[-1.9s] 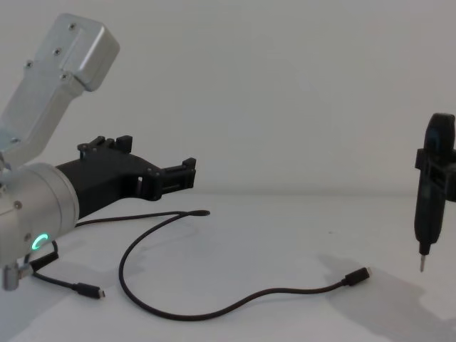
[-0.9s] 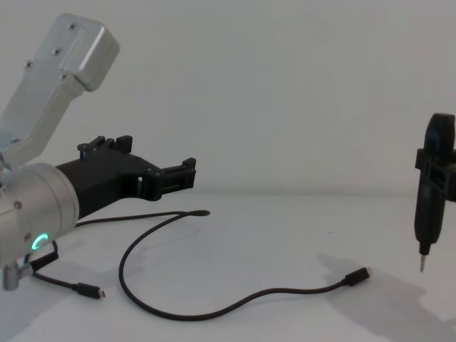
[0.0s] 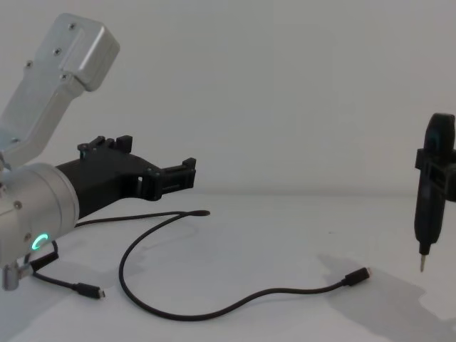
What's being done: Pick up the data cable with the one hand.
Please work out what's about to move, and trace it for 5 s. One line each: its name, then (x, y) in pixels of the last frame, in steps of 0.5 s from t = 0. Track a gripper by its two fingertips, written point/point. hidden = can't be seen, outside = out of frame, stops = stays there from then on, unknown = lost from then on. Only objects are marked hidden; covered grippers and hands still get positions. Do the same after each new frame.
left gripper: (128, 141)/(192, 164) (132, 143)/(195, 167) (144, 153)/(201, 181) (167, 177)/(217, 209) (190, 201)/(233, 236) (214, 224)/(252, 264) (224, 243)/(263, 283) (235, 254)/(274, 294) (238, 261)/(277, 302) (241, 267)/(279, 306) (245, 271)/(279, 305)

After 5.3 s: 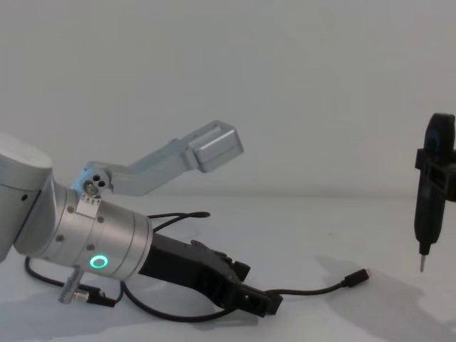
black data cable: (178, 266) (178, 266) (177, 266) (176, 266) (174, 264) (173, 263) (171, 262) (170, 261) (168, 260) (170, 254) (172, 249)
black tester screwdriver: (433, 185) (433, 185) (433, 185) (433, 185) (433, 185) (433, 185) (433, 185) (433, 185) (433, 185) (436, 170) (438, 154)
left gripper: (247, 272)/(279, 304) (248, 274)/(277, 303) (250, 275)/(275, 301) (251, 277)/(273, 299) (253, 278)/(270, 298) (254, 280)/(268, 296) (255, 282)/(265, 294) (255, 283)/(263, 292) (256, 284)/(260, 290) (258, 275)/(263, 280) (261, 265)/(266, 271)
right gripper: (430, 164)/(419, 158) (430, 164)/(419, 158) (430, 164)/(419, 158) (430, 164)/(419, 158) (430, 164)/(419, 158) (430, 164)/(419, 158) (430, 164)/(419, 158) (430, 164)/(419, 158) (430, 164)/(419, 158) (433, 147)/(423, 142) (437, 130)/(427, 127)

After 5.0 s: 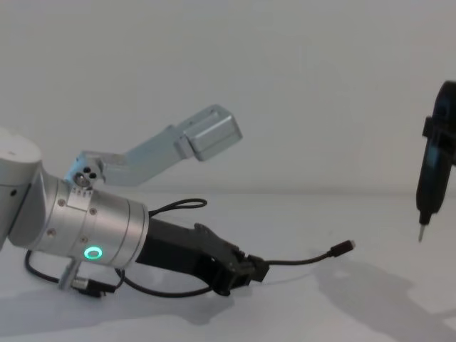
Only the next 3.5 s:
black data cable: (172, 249) (177, 236) (180, 230) stops
black tester screwdriver: (438, 154) (437, 128) (431, 117) (427, 121) (422, 124) (419, 128) stops
left gripper: (261, 265)/(266, 271) (267, 245)/(272, 251) (271, 234)/(276, 240) (272, 232)/(276, 239) stops
right gripper: (437, 130)/(427, 127) (440, 99)/(429, 96) (436, 85)/(427, 82) (431, 90)/(422, 88) (426, 96)/(418, 93) (423, 101)/(414, 98) stops

